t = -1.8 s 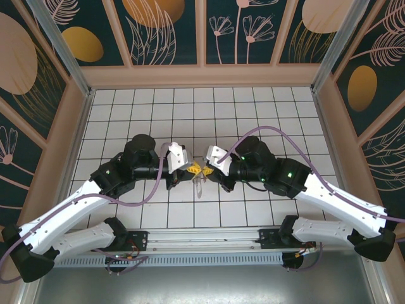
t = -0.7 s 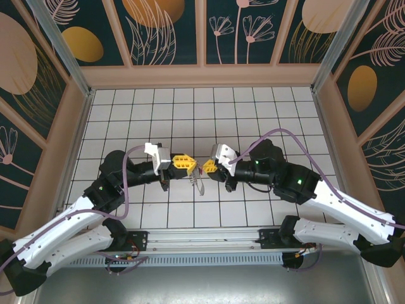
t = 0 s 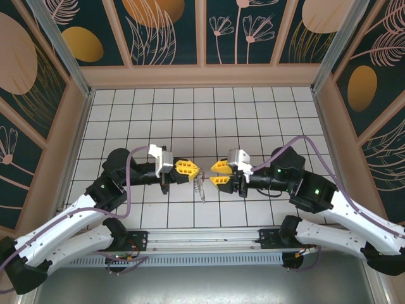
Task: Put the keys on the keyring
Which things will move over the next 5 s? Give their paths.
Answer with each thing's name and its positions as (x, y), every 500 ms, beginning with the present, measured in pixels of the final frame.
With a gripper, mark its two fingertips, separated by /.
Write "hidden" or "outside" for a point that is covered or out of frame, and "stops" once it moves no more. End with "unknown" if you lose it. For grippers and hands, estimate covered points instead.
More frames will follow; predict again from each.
robot's right gripper: (210, 179)/(211, 170) (203, 180)/(204, 175) (205, 177)/(205, 171) (204, 175)/(205, 169) (202, 175)/(203, 169) (202, 174)/(204, 167) (201, 176)/(202, 170) (202, 173)/(202, 173) (203, 176)/(203, 174) (207, 177)/(208, 167) (199, 176)/(200, 172)

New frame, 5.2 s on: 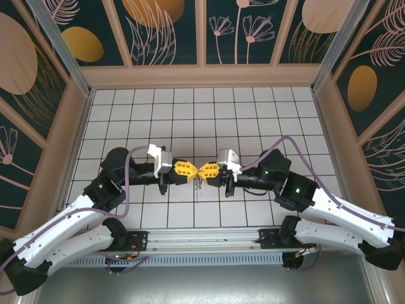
metal keyring holder plate: (197, 186) (197, 183) (198, 186) (199, 191) (192, 191) (195, 191) (194, 192) (185, 193) (199, 190) (205, 188) (204, 185)
key with red tag: (199, 181) (201, 176) (201, 178) (201, 176) (201, 175) (200, 175) (200, 176) (200, 175) (202, 175) (204, 173) (205, 170)
robot's right gripper: (200, 172)/(200, 172) (199, 167)/(199, 167) (200, 171)/(200, 170) (202, 175)/(202, 172) (201, 175)/(201, 175) (204, 175)/(204, 175) (200, 175)/(200, 175) (199, 175)/(199, 175) (204, 173)/(204, 172) (208, 171)/(208, 170) (210, 166)/(210, 166)

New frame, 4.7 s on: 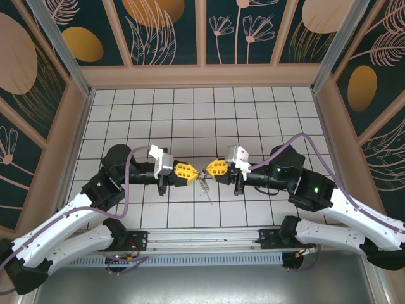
metal keyring holder plate: (204, 187) (204, 183) (203, 180) (205, 175) (209, 170) (213, 164) (214, 166) stops
key with red tag: (204, 173) (205, 169) (206, 164) (209, 159) (212, 153) (216, 147) stops
robot's left gripper: (198, 174)/(198, 174) (199, 170)/(199, 170) (200, 169)/(200, 169) (198, 166)/(198, 166) (200, 167)/(200, 167) (209, 145)/(209, 145) (213, 149)/(215, 151) (196, 140)/(213, 150) (150, 136)/(174, 141) (115, 139)/(139, 136) (107, 140)/(130, 137)
robot's right gripper: (208, 169)/(208, 168) (207, 164)/(208, 164) (207, 166)/(210, 158) (210, 158)/(218, 148) (217, 155)/(233, 142) (224, 153)/(242, 139) (228, 152)/(246, 139) (236, 148)/(259, 140) (269, 143)/(292, 145) (273, 145)/(294, 147) (275, 134)/(296, 137)

